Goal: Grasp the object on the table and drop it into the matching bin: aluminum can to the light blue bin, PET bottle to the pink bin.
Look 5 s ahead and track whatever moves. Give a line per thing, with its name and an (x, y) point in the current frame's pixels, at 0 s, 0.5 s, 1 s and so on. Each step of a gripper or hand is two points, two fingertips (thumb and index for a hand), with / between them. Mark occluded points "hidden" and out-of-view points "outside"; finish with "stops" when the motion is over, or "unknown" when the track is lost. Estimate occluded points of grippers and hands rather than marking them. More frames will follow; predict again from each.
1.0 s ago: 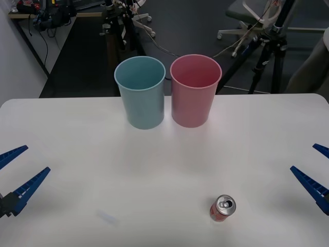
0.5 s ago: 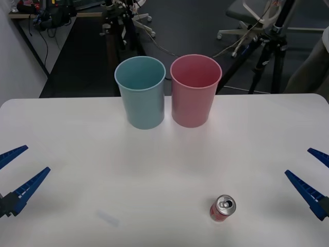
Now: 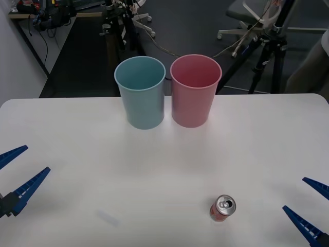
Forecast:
red aluminum can: (223, 208) (223, 208) (223, 208) (223, 208) (223, 208) (223, 208) (222, 205) (220, 201) (219, 198) (210, 166) (200, 131)
human hand: outside (328, 29)/(327, 38) (326, 28)/(320, 39) (323, 27)/(314, 39) (318, 24)/(307, 37) (315, 23)/(304, 36) (316, 19)/(305, 32) (317, 15)/(306, 27) (319, 10)/(307, 22) outside outside
robot's right gripper: (288, 205)/(305, 179) (282, 238)/(299, 206) (254, 245)/(268, 211) (231, 240)/(246, 207) (215, 229)/(233, 199) (203, 225)/(221, 195) (204, 215)/(215, 198) (209, 207)/(210, 205) (208, 197)/(210, 195) (201, 161)/(203, 159) (191, 124)/(193, 123)

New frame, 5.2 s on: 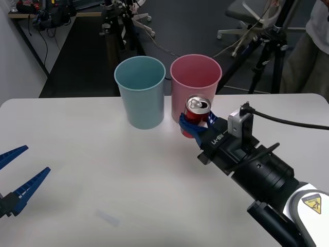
red aluminum can: (195, 116) (174, 82) (154, 52) (146, 45) (139, 37) (138, 38) hidden hidden hidden hidden hidden
robot's right gripper: (185, 111)/(187, 110) (164, 78)/(167, 76) (146, 48)/(148, 48) (134, 38)/(136, 37) (133, 36)/(135, 35) (123, 39)/(144, 32) (118, 41)/(149, 31) (122, 42)/(153, 33) (140, 61)/(170, 46) (182, 98)/(209, 75) (232, 135)/(255, 105)

